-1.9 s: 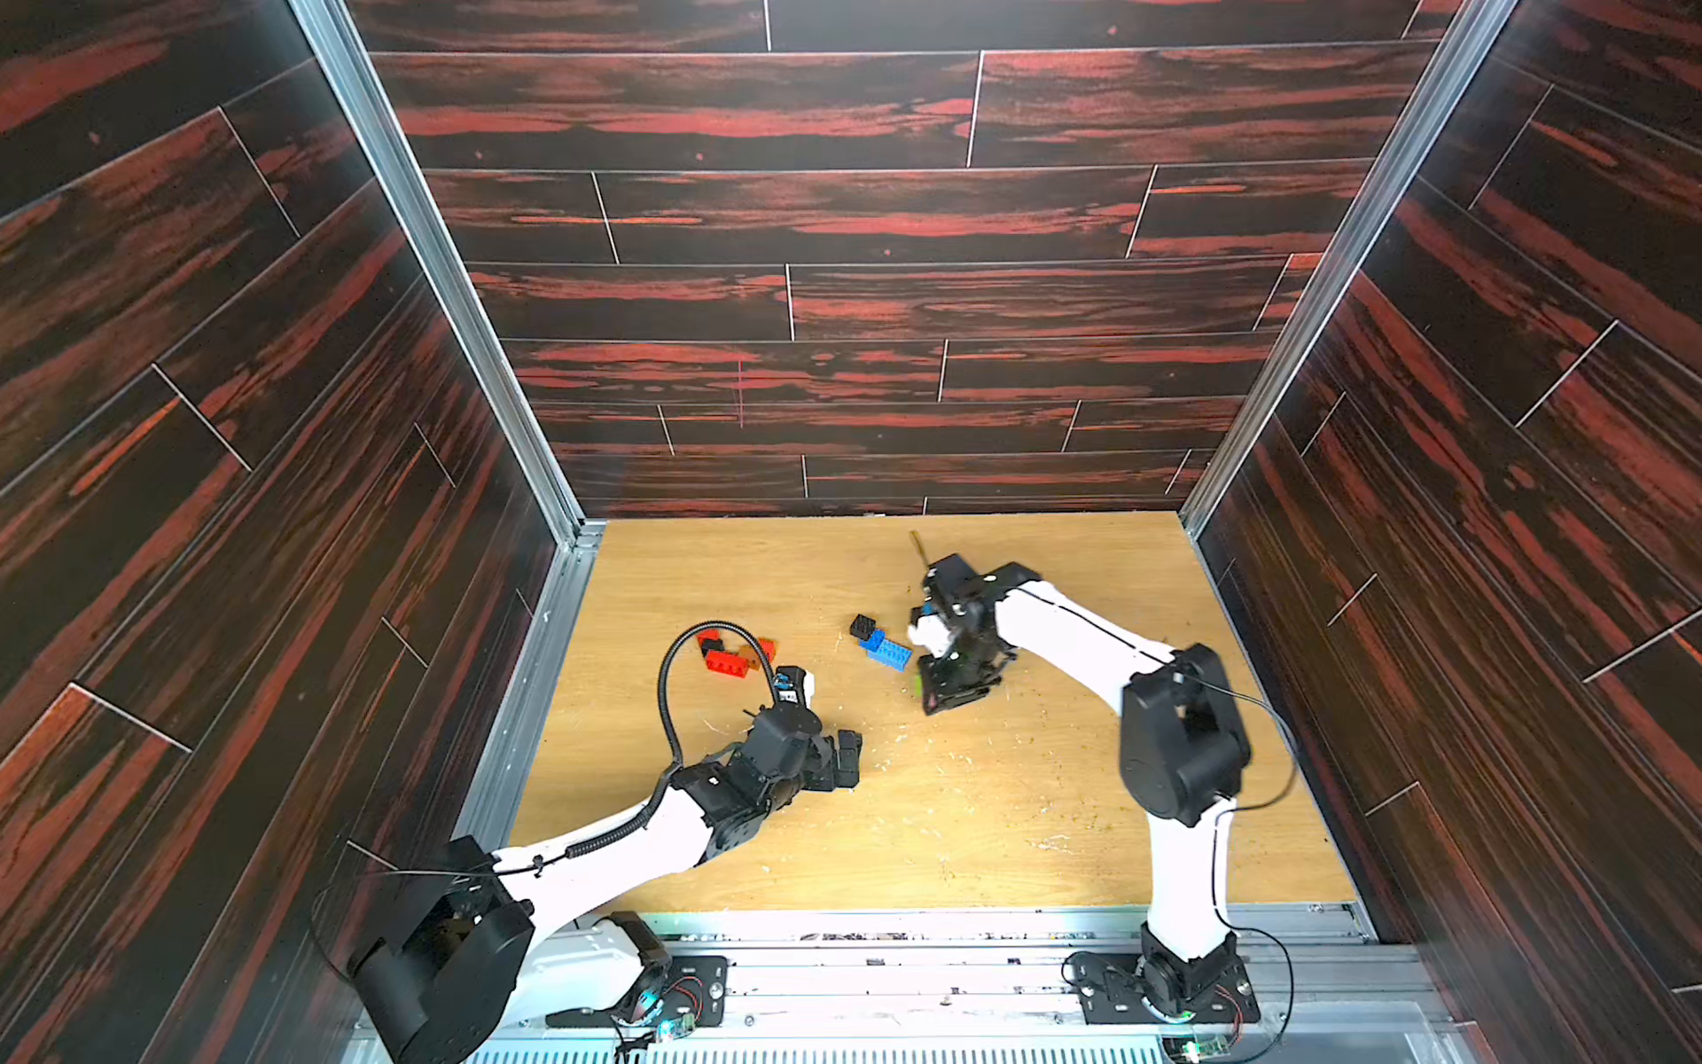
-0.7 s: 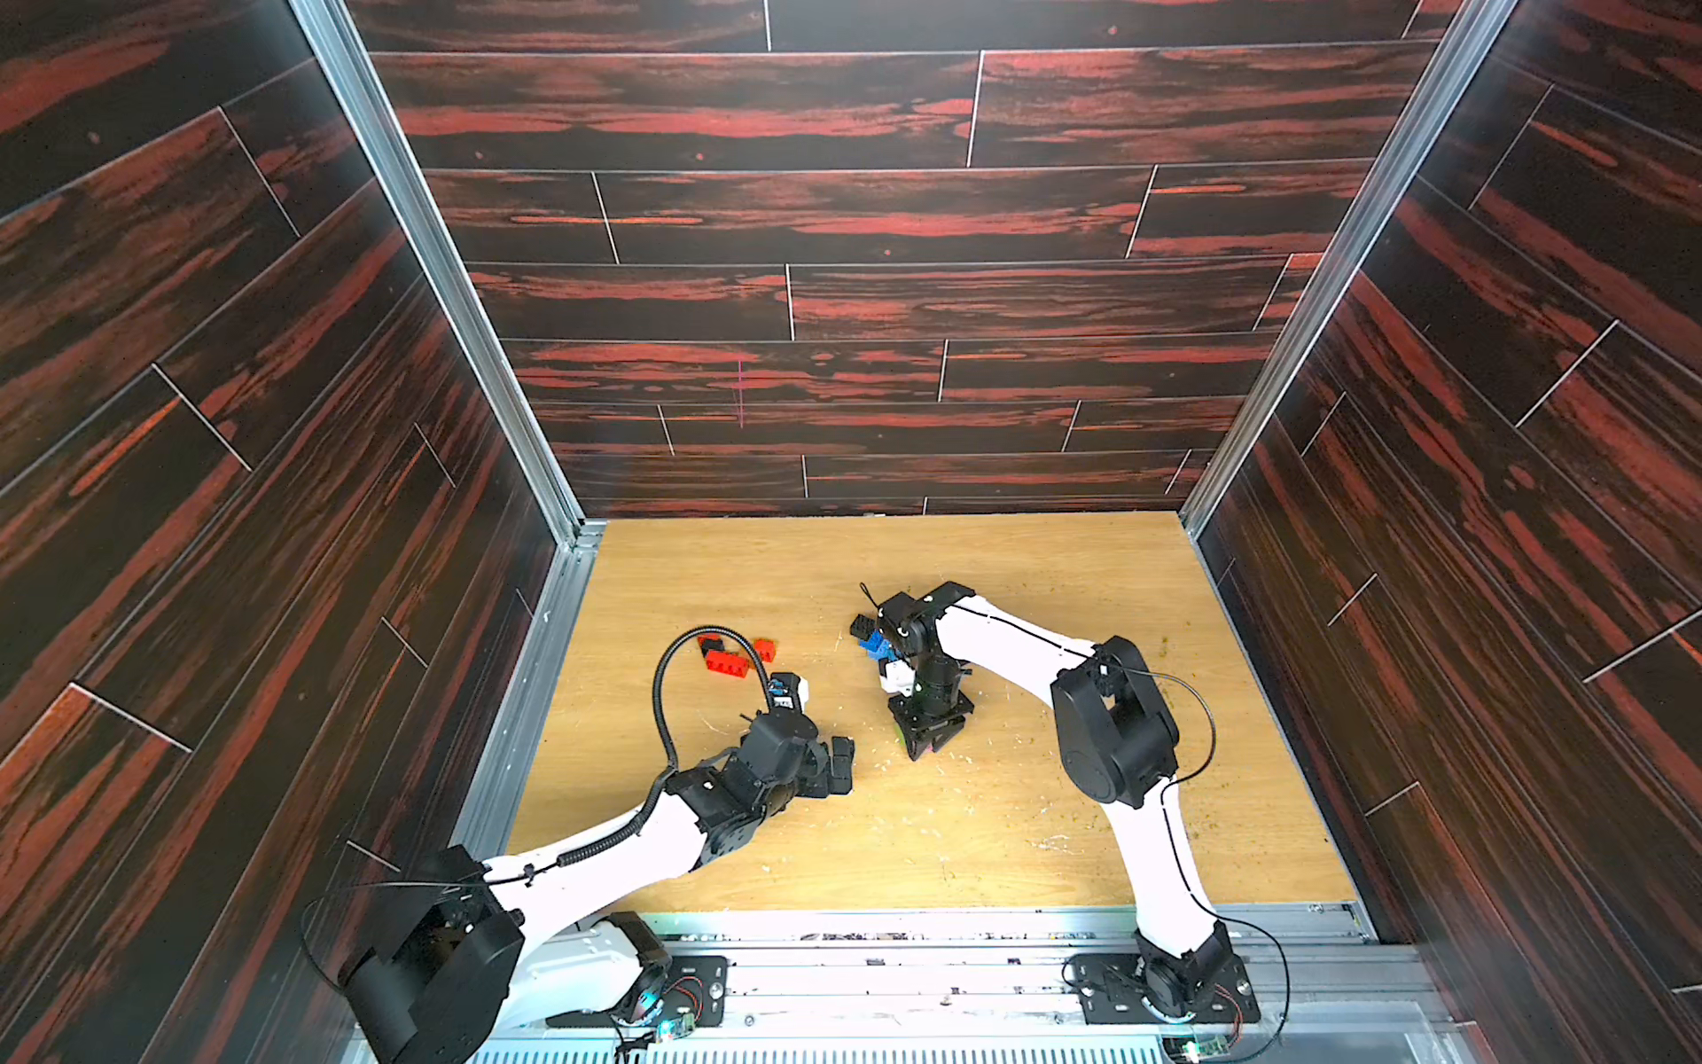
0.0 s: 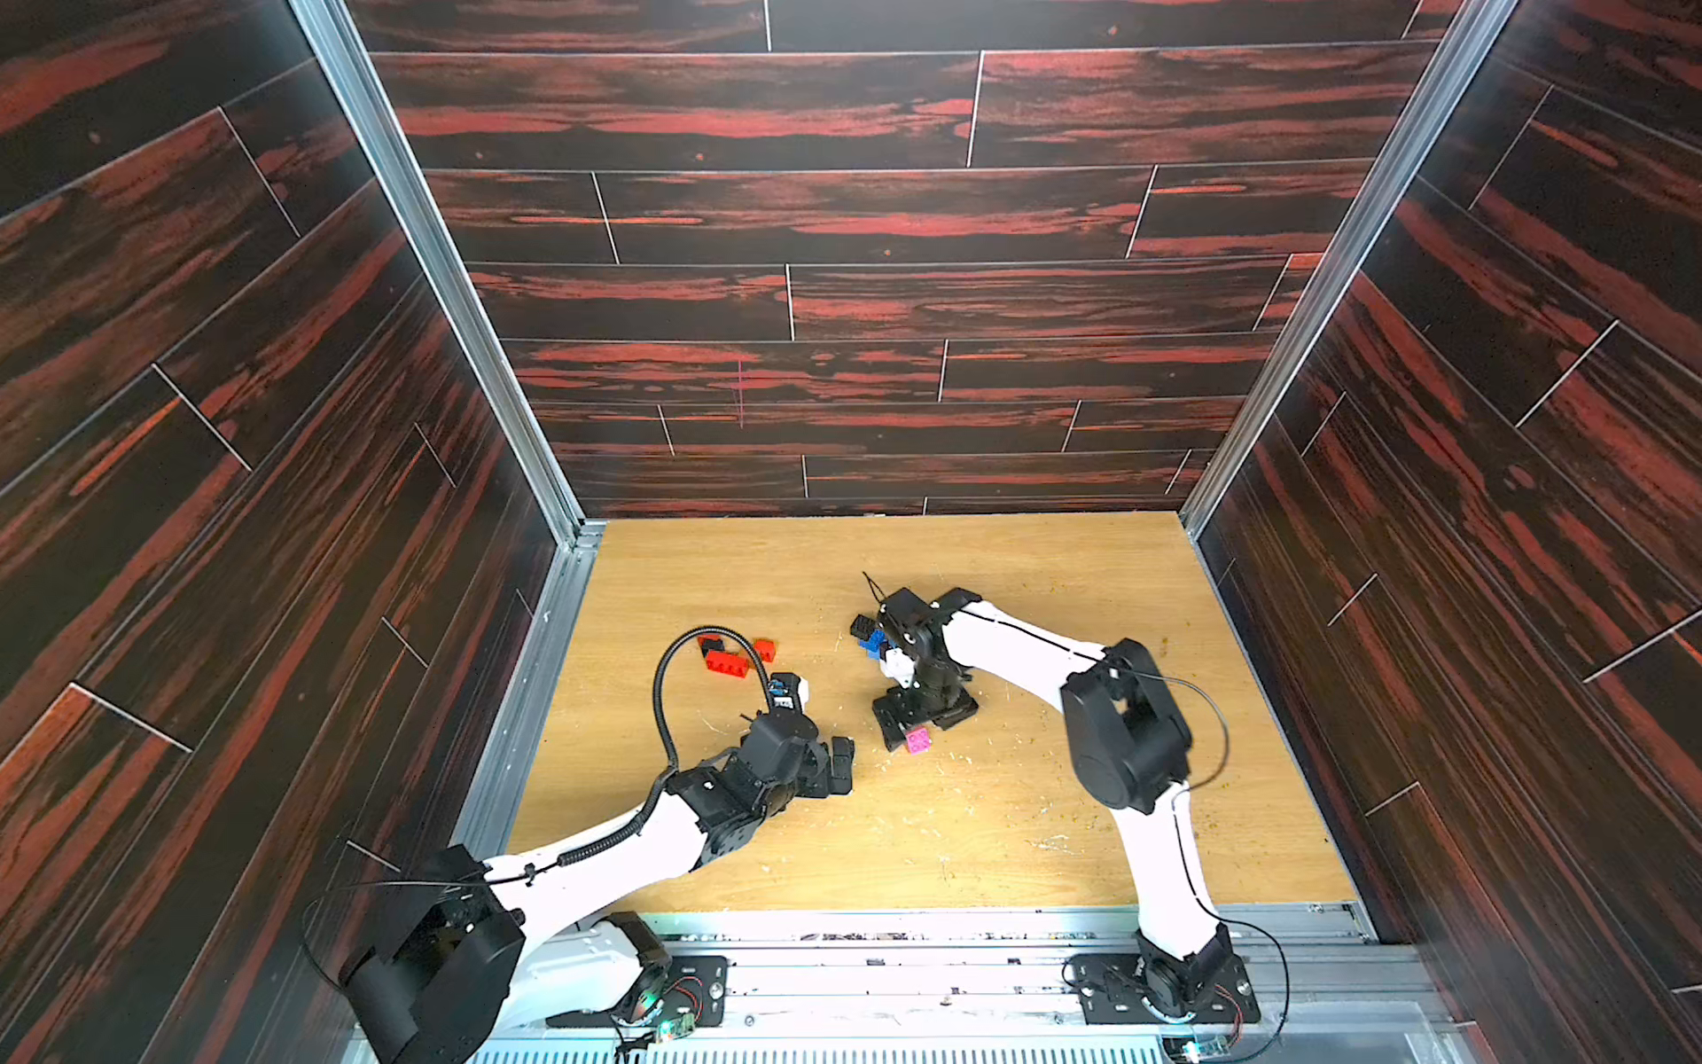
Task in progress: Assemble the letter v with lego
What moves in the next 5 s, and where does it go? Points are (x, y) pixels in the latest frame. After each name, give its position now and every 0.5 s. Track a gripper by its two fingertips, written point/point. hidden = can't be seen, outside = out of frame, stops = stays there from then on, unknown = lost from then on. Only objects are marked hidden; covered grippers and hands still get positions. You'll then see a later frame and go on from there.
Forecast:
robot's right gripper: (890, 747)/(941, 729) (879, 763)/(932, 742) (892, 731)/(932, 726) (901, 733)/(926, 730) (900, 738)/(920, 734) (894, 764)/(913, 757) (893, 751)/(911, 744) (888, 750)/(914, 739) (887, 753)/(919, 739) stops

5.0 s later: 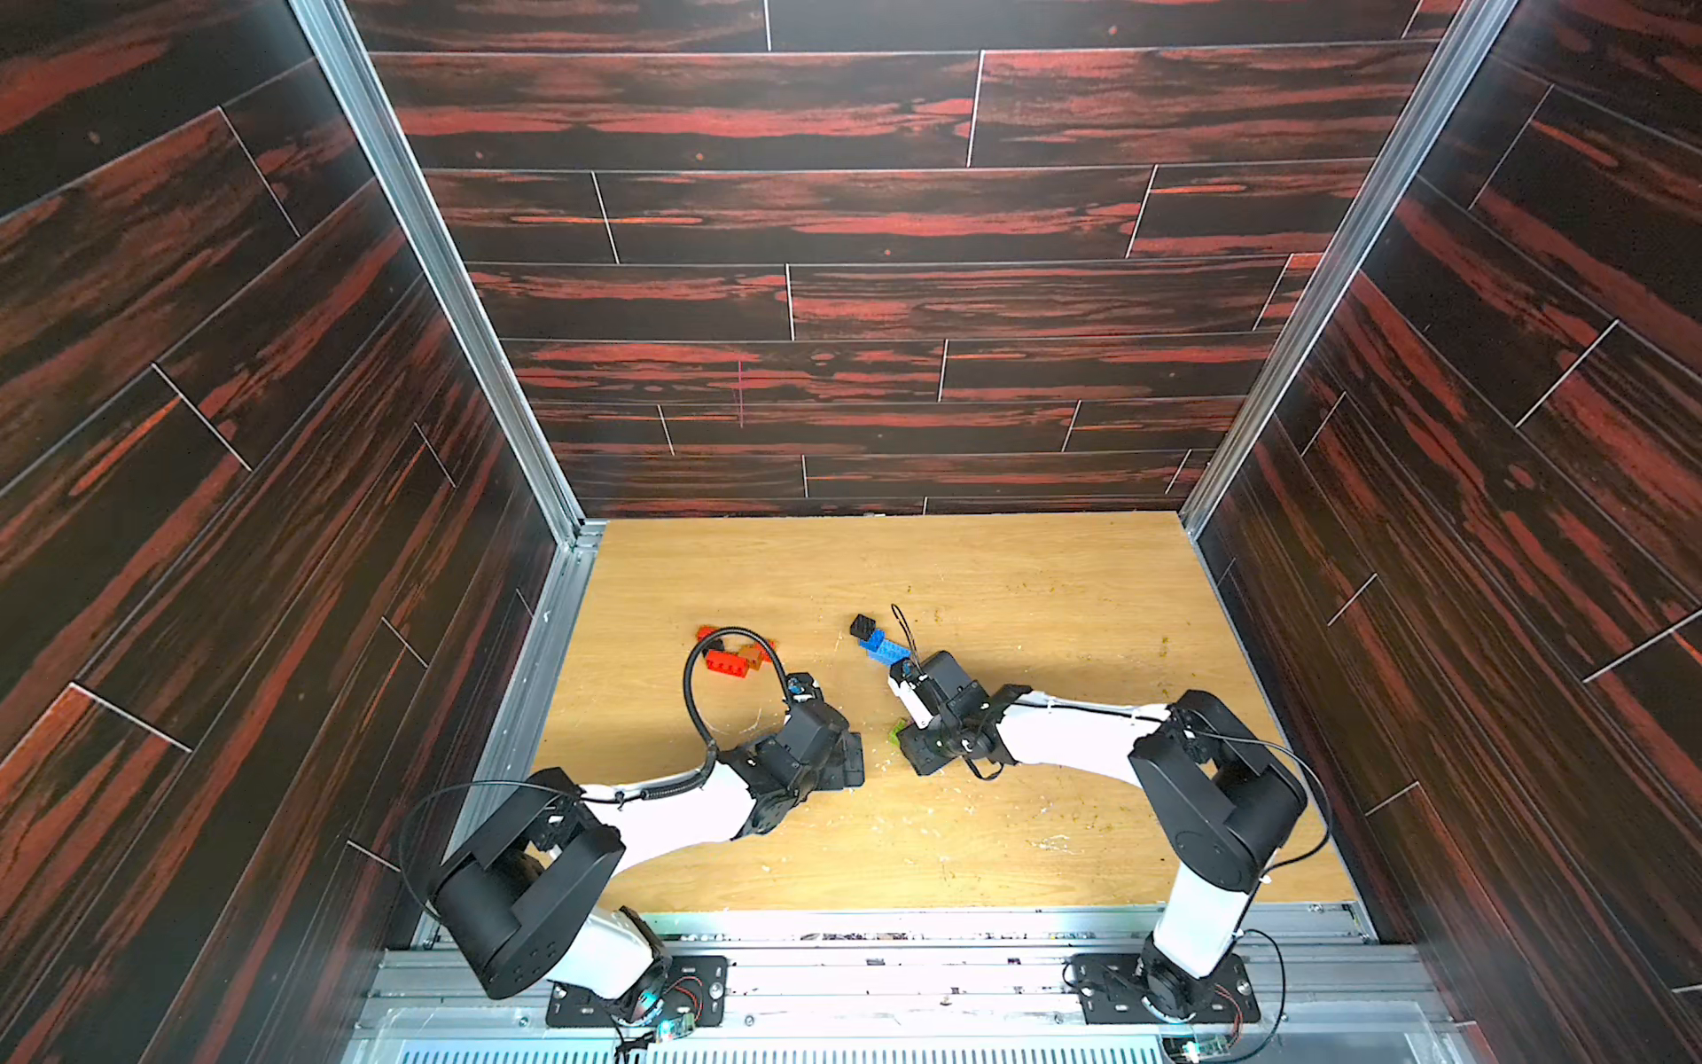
robot's left gripper: (794, 750)/(857, 748) (796, 749)/(859, 747) (796, 749)/(859, 747) (797, 720)/(860, 718) (801, 692)/(857, 690) stops
robot's right gripper: (903, 752)/(930, 735) (897, 744)/(920, 729) (900, 741)/(915, 730) (897, 686)/(914, 677) (897, 639)/(912, 630) (899, 650)/(913, 639) (901, 659)/(914, 647) stops

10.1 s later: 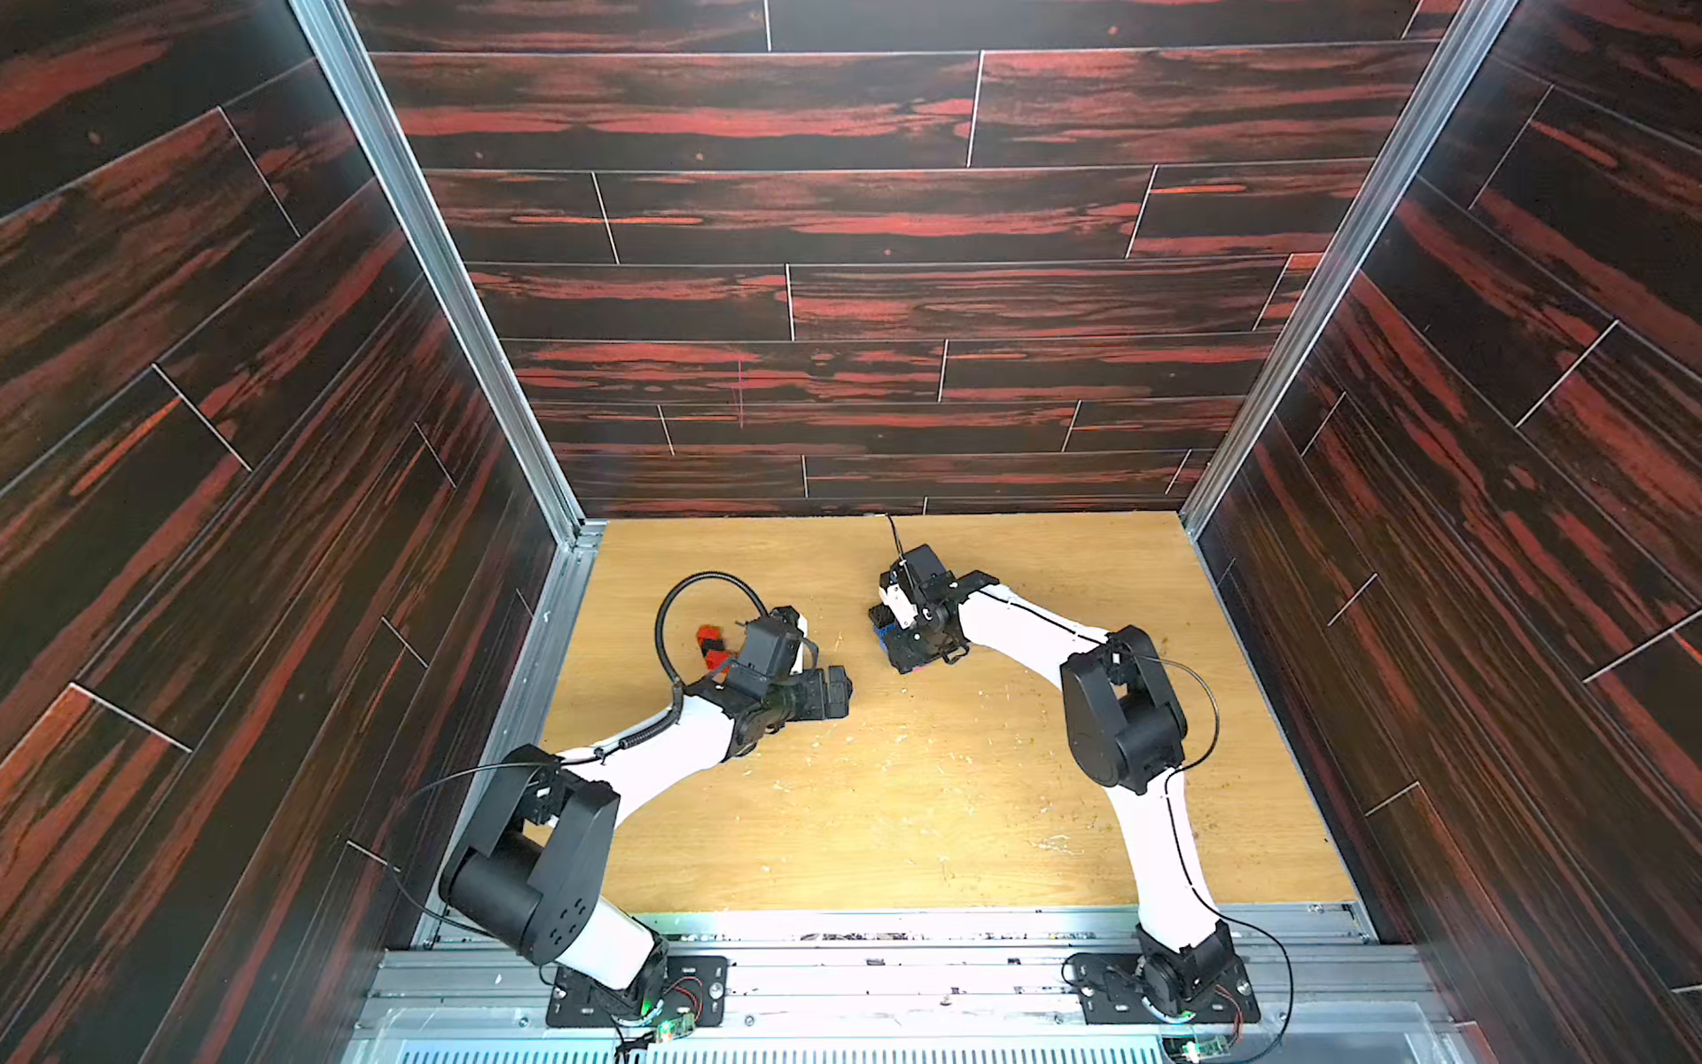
blue and black lego assembly: (891, 633) (886, 635) (869, 644) (822, 670) (810, 681) (804, 684) (808, 684) (813, 688) hidden hidden hidden
robot's left gripper: (792, 691)/(850, 687) (790, 690)/(849, 687) (781, 689)/(841, 686) (753, 704)/(816, 701) (751, 709)/(815, 707) (753, 712)/(817, 711) (752, 714)/(817, 713) (751, 722)/(815, 723) (752, 721)/(814, 728) (774, 694)/(834, 700) (789, 692)/(850, 699)
robot's right gripper: (892, 661)/(920, 649) (893, 665)/(911, 657) (877, 678)/(891, 671) (832, 707)/(843, 701) (825, 708)/(836, 703) (820, 707)/(830, 702) (804, 702)/(835, 690) (818, 675)/(858, 656) (865, 606)/(918, 587) (939, 631)/(1001, 619) (1026, 641)/(1091, 643)

